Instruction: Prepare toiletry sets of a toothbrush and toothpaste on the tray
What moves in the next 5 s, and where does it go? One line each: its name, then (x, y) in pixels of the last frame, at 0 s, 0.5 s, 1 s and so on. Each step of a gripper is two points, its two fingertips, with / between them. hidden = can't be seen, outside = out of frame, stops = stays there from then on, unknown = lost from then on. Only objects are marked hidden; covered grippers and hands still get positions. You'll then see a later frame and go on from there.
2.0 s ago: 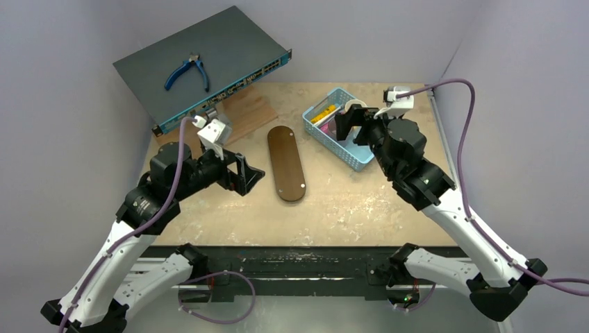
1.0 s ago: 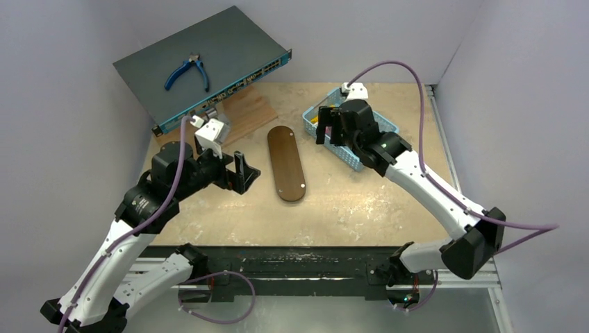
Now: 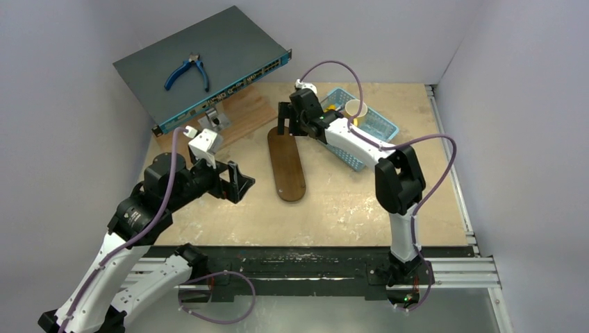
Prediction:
oval wooden tray: (286, 164) (286, 164) (286, 164) (286, 164) (286, 165) (284, 170) (284, 175) (283, 177) stops
robot's right gripper: (280, 129)/(302, 130) (286, 123)/(297, 125) (289, 118)/(289, 118) (289, 120)/(289, 120) (285, 125)/(285, 125) (277, 133)/(277, 133) (267, 145)/(267, 145) (271, 136)/(271, 136) (279, 137)/(279, 137) (282, 140)/(282, 140) (277, 148)/(277, 148)

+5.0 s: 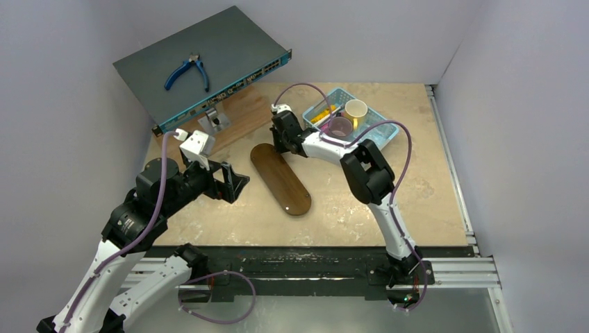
oval wooden tray: (281, 179) (276, 186) (275, 193) (274, 201) (273, 202) (273, 202) (273, 202) (273, 202) (273, 202) (274, 203) (278, 206)
robot's right gripper: (277, 147)/(277, 147) (265, 156)/(265, 156) (256, 167)/(256, 167) (254, 181)/(254, 181) (259, 182)/(259, 182) (286, 181)/(287, 180) (310, 200)/(320, 196) (315, 208)/(326, 205) (316, 209)/(326, 207) (318, 208)/(328, 206) (324, 207)/(333, 206)

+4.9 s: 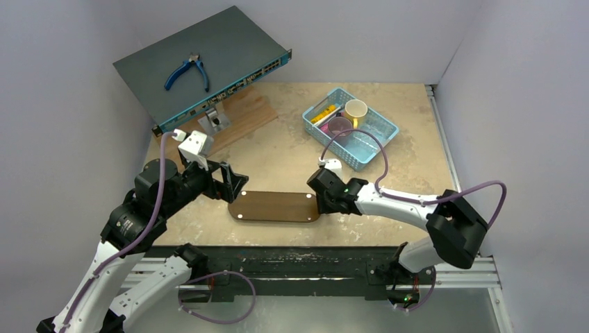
oval wooden tray: (275, 206) (291, 208) (299, 209) stops
robot's right gripper: (323, 207)/(332, 206) (337, 209)/(346, 209) (349, 208)/(358, 208) (314, 178)/(330, 179) (293, 176)/(314, 176) (291, 183)/(311, 182) (291, 191)/(312, 190) (287, 196)/(308, 194) (293, 192)/(315, 191) (317, 166)/(339, 169) (353, 146)/(374, 155)

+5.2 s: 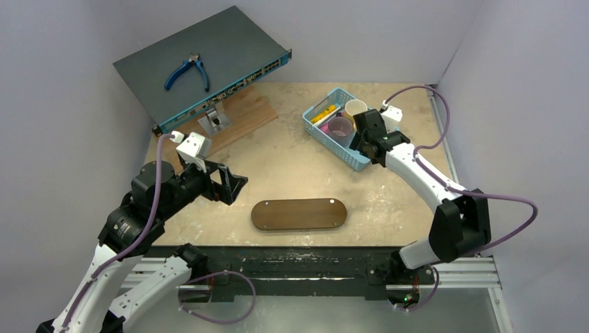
light blue plastic basket: (351, 129) (351, 129) (351, 129) (350, 129) (345, 132) (334, 139) (319, 145) (310, 149) (300, 152) stops
clear plastic holder: (371, 137) (371, 137) (371, 137) (370, 137) (367, 138) (356, 141) (342, 143) (333, 144) (323, 145) stops
yellow mug: (355, 113) (355, 113) (355, 113) (354, 113) (348, 115) (334, 121) (317, 127) (306, 131) (295, 134) stops
purple mug: (340, 130) (340, 130) (340, 130) (339, 130) (337, 135) (327, 144) (314, 151) (305, 155) (296, 159) stops
yellow toothpaste tube: (323, 114) (323, 114) (323, 114) (322, 115) (316, 121) (302, 132) (286, 142) (276, 149) (266, 155) stops
pink toothpaste tube: (331, 123) (331, 123) (331, 123) (330, 124) (325, 129) (313, 138) (298, 147) (289, 152) (280, 157) stops
robot's right gripper: (360, 146)/(379, 155) (368, 148)/(383, 157) (372, 149)/(383, 156) (376, 151)/(380, 154) (378, 152)/(378, 152) (371, 154)/(371, 154) (348, 158)/(348, 158) (341, 157)/(341, 157) (337, 156)/(337, 156) (330, 150)/(339, 151) (322, 133)/(333, 134)

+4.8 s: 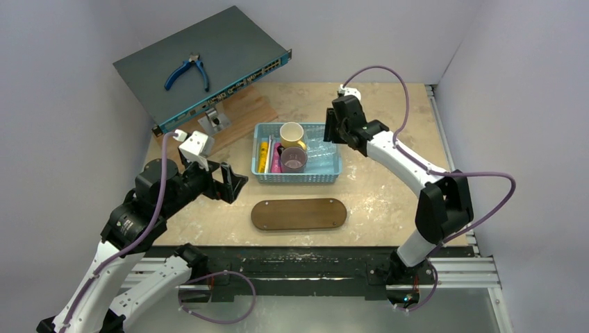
clear plastic holder: (319, 145) (319, 145) (319, 145) (319, 145) (319, 140) (319, 136) (318, 133) (314, 151) (310, 168) (306, 191) (304, 206)
robot's right gripper: (326, 135)/(337, 136) (317, 136)/(327, 136) (317, 144)/(325, 144) (317, 144)/(324, 144) (319, 144)/(321, 144) (320, 143)/(322, 142) (321, 131)/(323, 131) (319, 134)/(321, 134) (316, 163)/(318, 163) (310, 190)/(312, 190) (307, 207)/(309, 207)

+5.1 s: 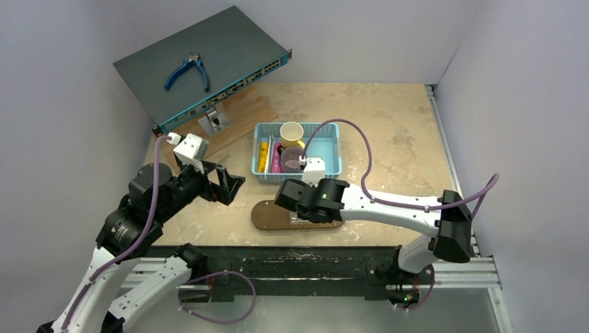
robot's right gripper: (307, 208)/(309, 208) (303, 211)/(305, 211) (300, 211)/(302, 211) (300, 212)/(302, 212) (299, 210)/(307, 209) (297, 190)/(305, 189) (294, 164)/(304, 163) (280, 158)/(290, 155) (277, 163)/(286, 159) (281, 165)/(283, 165) (283, 165)/(283, 165)

